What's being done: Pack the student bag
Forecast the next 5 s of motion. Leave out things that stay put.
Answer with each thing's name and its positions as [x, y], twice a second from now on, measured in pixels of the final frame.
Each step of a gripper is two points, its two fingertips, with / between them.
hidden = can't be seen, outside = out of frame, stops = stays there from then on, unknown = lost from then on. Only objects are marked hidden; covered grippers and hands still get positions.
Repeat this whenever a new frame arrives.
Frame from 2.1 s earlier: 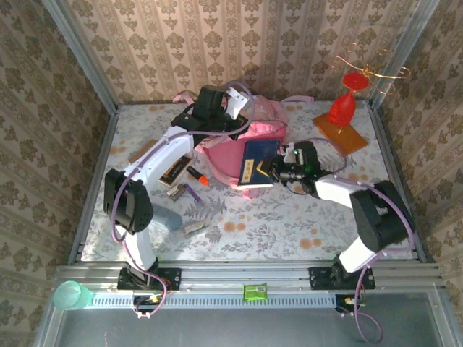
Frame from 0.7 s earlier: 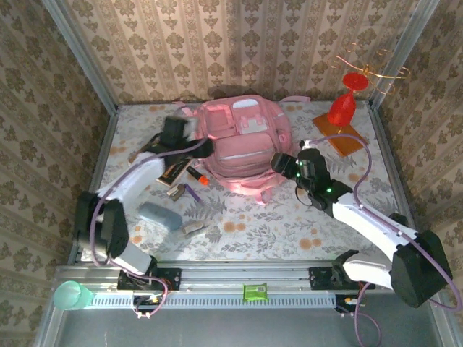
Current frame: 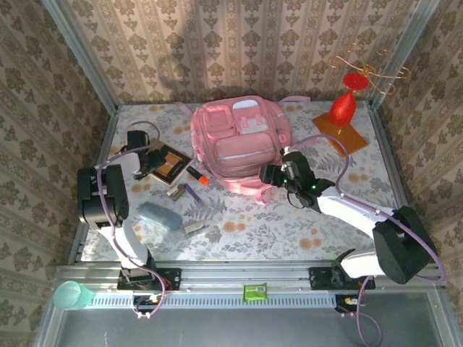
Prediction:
brown and black book: [162, 161] [171, 158] [174, 154] [168, 153] [170, 149] [189, 144] [193, 146] [193, 150] [194, 157] [204, 153] [237, 146]
orange and black highlighter: [198, 176] [200, 178] [201, 179] [201, 179] [201, 179] [203, 179] [209, 181] stops
purple pen: [193, 193] [193, 193] [193, 193] [193, 193] [194, 193] [198, 192] [205, 193] stops
robot's left gripper: [145, 170]/[160, 160] [153, 162]/[157, 159] [157, 155]/[157, 155] [152, 141]/[152, 141] [155, 127]/[155, 127] [178, 117]/[178, 117] [186, 119]/[186, 119] [175, 138]/[175, 138] [178, 159]/[178, 159] [172, 155]/[177, 149] [214, 137]/[231, 145]
robot's right gripper: [264, 170]/[280, 172] [263, 169]/[279, 170] [260, 162]/[276, 163] [231, 160]/[246, 159] [214, 152]/[229, 151] [202, 154]/[215, 160] [202, 153]/[209, 158] [204, 155]/[209, 159] [204, 156]/[208, 158] [214, 142]/[216, 143] [285, 105]/[287, 107]

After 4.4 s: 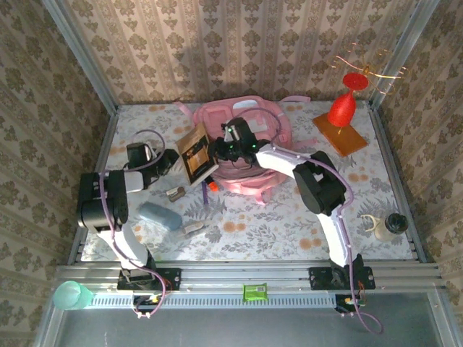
pink backpack: [242, 145] [242, 145] [242, 145] [242, 145] [243, 142] [242, 139] [241, 138] [241, 138] [242, 138] [245, 137] [248, 136]
brown and black book: [198, 154] [231, 147] [264, 141] [297, 134] [300, 142] [277, 163] [265, 157] [258, 144] [253, 137] hidden hidden
robot's left gripper: [174, 159]/[178, 154] [199, 137]/[214, 138] [235, 153]/[245, 170] [239, 159]/[243, 167] [240, 140]/[240, 140] [236, 118]/[237, 118] [238, 118]/[238, 118] [239, 117]/[239, 117] [247, 123]/[247, 123] [252, 117]/[252, 117] [258, 125]/[266, 127]
robot's right gripper: [209, 151]/[211, 152] [268, 106]/[270, 108] [306, 126]/[309, 128] [309, 137]/[311, 138] [317, 144]/[320, 145] [294, 169]/[296, 171] [276, 138]/[277, 140] [260, 127]/[261, 130] [260, 139]/[262, 141] [278, 146]/[286, 151] [281, 168]/[291, 170]

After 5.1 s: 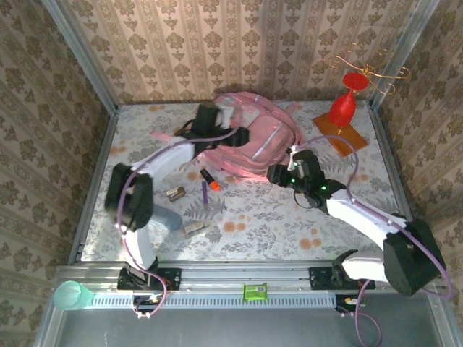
pink backpack: [249, 136] [249, 135] [249, 134] [252, 133] [252, 133] [252, 133] [249, 135] [243, 137] [239, 137] stops
robot's left gripper: [236, 133]/[249, 134] [199, 158]/[211, 151] [214, 156]/[215, 156] [218, 153]/[218, 153] [218, 153]/[218, 153] [218, 153]/[218, 153] [214, 153]/[214, 153] [196, 149]/[204, 147] [237, 153]/[246, 168] [251, 164]/[253, 170] [241, 168]/[241, 168]
robot's right gripper: [270, 170]/[281, 171] [260, 172]/[269, 174] [268, 164]/[279, 164] [243, 185]/[253, 182] [244, 182]/[253, 181] [244, 177]/[249, 176] [258, 179]/[258, 179] [267, 179]/[268, 179] [258, 173]/[258, 173] [262, 172]/[262, 172] [285, 164]/[285, 164]

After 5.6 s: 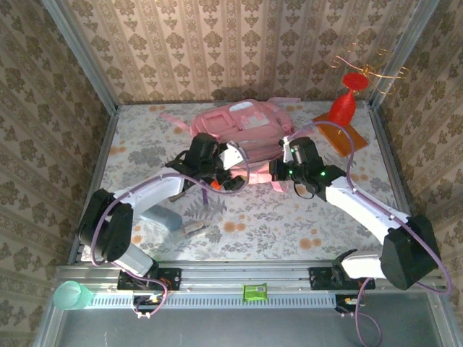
pink backpack: [242, 140] [245, 140] [244, 142] [245, 142] [244, 143] [244, 145] [248, 146] [248, 150] [249, 149] [251, 139] [248, 137]
robot's left gripper: [238, 155]/[248, 177] [250, 157]/[256, 174] [249, 170]/[249, 171] [217, 154]/[225, 166] [251, 158]/[255, 170] [242, 172]/[242, 172] [239, 169]/[239, 169] [257, 189]/[257, 189] [247, 183]/[247, 183] [219, 146]/[219, 146] [184, 122]/[194, 126]
robot's right gripper: [270, 167]/[270, 166] [262, 170]/[263, 170] [277, 171]/[277, 171] [275, 165]/[275, 165] [263, 169]/[263, 169] [280, 169]/[281, 169] [294, 156]/[295, 156] [313, 150]/[325, 152] [292, 151]/[297, 154] [289, 152]/[290, 153] [253, 172]/[259, 175]

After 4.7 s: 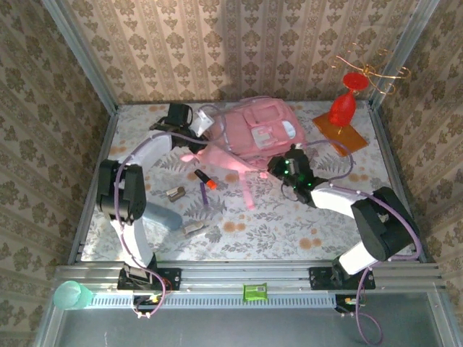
pink backpack: [251, 135] [245, 138] [245, 140] [245, 140] [245, 140] [243, 140] [241, 141] [240, 141] [243, 141] [250, 140] [254, 141]
orange and black highlighter: [205, 179] [205, 179] [205, 179] [205, 179] [205, 179] [205, 179] [205, 179] [205, 179] [207, 181] [208, 181] [212, 186]
robot's left gripper: [204, 139]/[206, 141] [173, 131]/[189, 134] [230, 159]/[241, 160] [236, 166]/[249, 167] [238, 166]/[242, 167] [239, 167]/[239, 167] [231, 166]/[231, 166] [236, 168]/[236, 168] [236, 167]/[236, 167] [213, 162]/[213, 162] [229, 167]/[229, 167]
robot's right gripper: [271, 162]/[272, 162] [259, 171]/[269, 174] [268, 163]/[272, 164] [267, 164]/[270, 165] [269, 164]/[272, 166] [270, 165]/[273, 167] [283, 162]/[288, 166] [262, 180]/[277, 188] [265, 174]/[266, 175] [285, 168]/[285, 168] [289, 155]/[297, 160]

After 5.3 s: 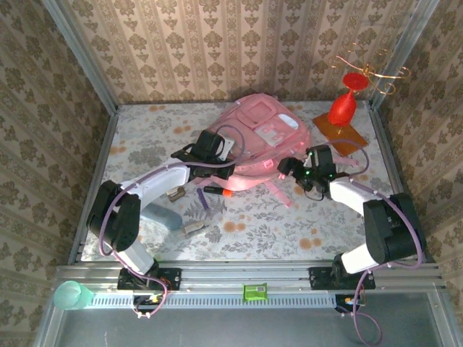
robot's left gripper: [232, 168]/[233, 168] [230, 168]/[230, 168] [213, 160]/[213, 160] [227, 158]/[227, 158] [239, 167]/[239, 167] [242, 170]/[242, 170] [224, 164]/[224, 165] [238, 172]/[238, 172] [243, 174]/[243, 174] [233, 168]/[233, 168] [217, 157]/[229, 162]
robot's right gripper: [280, 168]/[294, 178] [269, 174]/[269, 174] [284, 167]/[285, 167] [283, 150]/[294, 157] [269, 175]/[285, 186] [287, 172]/[287, 172] [302, 161]/[303, 162] [287, 172]/[303, 181] [259, 177]/[266, 184] [279, 175]/[279, 175] [273, 185]/[274, 185]

